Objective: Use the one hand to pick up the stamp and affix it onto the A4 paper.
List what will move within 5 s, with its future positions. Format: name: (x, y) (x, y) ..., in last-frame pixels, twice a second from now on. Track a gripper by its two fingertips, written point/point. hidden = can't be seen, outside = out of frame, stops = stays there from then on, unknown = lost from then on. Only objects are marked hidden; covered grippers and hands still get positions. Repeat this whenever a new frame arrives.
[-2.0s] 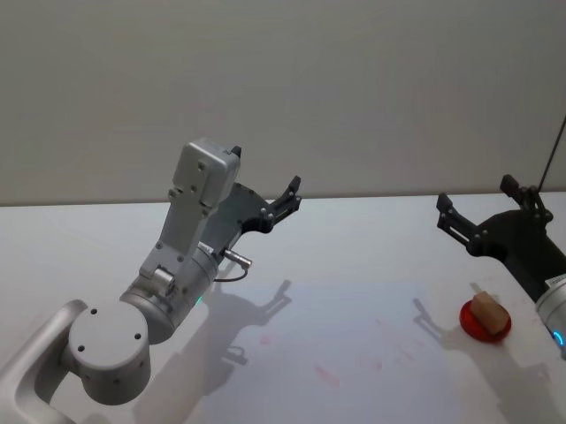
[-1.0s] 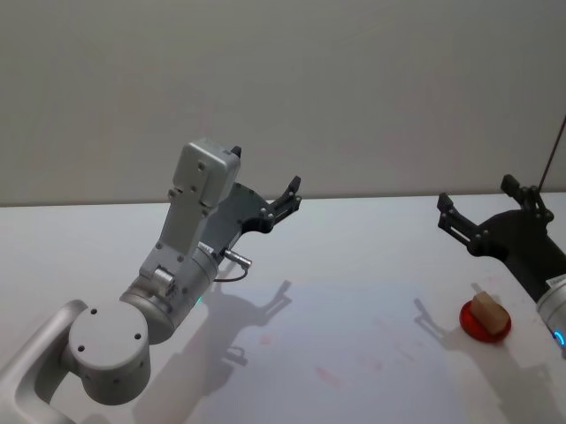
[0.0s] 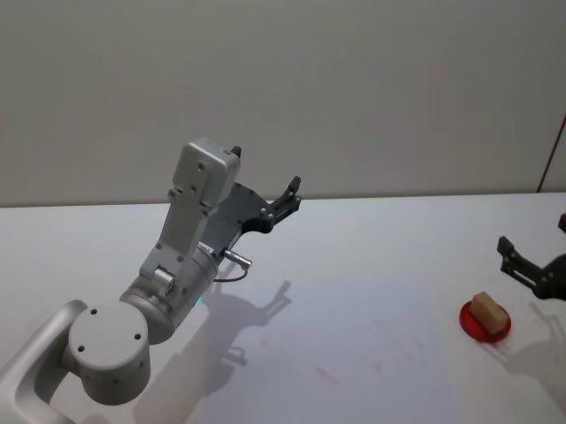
robot's right gripper: (502, 246)/(560, 224) (505, 281)/(560, 257) (497, 297)/(549, 273) (484, 309)/(534, 285) (476, 315)/(525, 292) (469, 320)/(518, 297) (465, 324)/(513, 301) (470, 319)/(505, 303) (485, 315)/(497, 310) (488, 313)/(499, 308) (490, 317)/(501, 312)

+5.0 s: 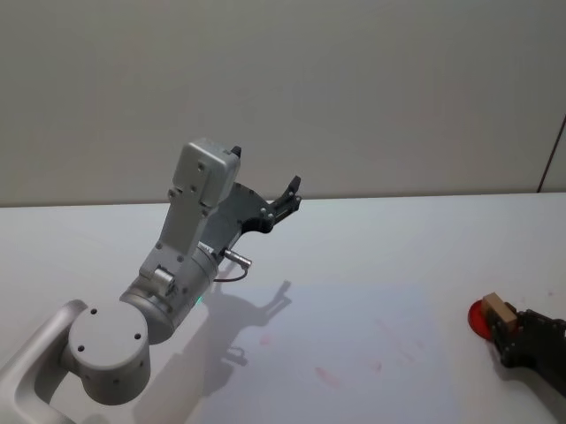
wooden block stamp: (499, 314) (500, 316) (494, 311) (462, 280) (423, 275) (408, 284) (402, 292) (402, 302) (405, 309) (409, 315) (413, 318)
robot's right gripper: (490, 317)/(501, 312) (491, 322)/(502, 317) (486, 315)/(497, 310) (455, 281)/(466, 276) (412, 281)/(423, 275) (396, 291)/(407, 285) (396, 296)/(407, 289) (395, 305)/(406, 299) (399, 316)/(409, 310) (404, 322)/(414, 316) (407, 325)/(417, 318)

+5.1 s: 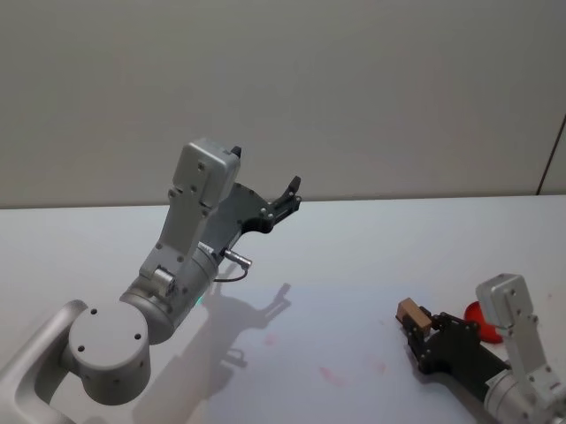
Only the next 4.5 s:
wooden block stamp: (413, 318) (409, 297) (416, 269) (463, 272) (493, 283) (507, 297) (512, 308) (502, 314) (500, 313) (498, 312)
robot's right gripper: (407, 324)/(418, 318) (402, 301)/(413, 296) (408, 274)/(419, 269) (458, 275)/(469, 269) (498, 293)/(509, 287) (509, 306)/(520, 300) (503, 314)/(515, 308) (495, 318)/(506, 312) (491, 316)/(503, 311) (488, 316)/(501, 310)

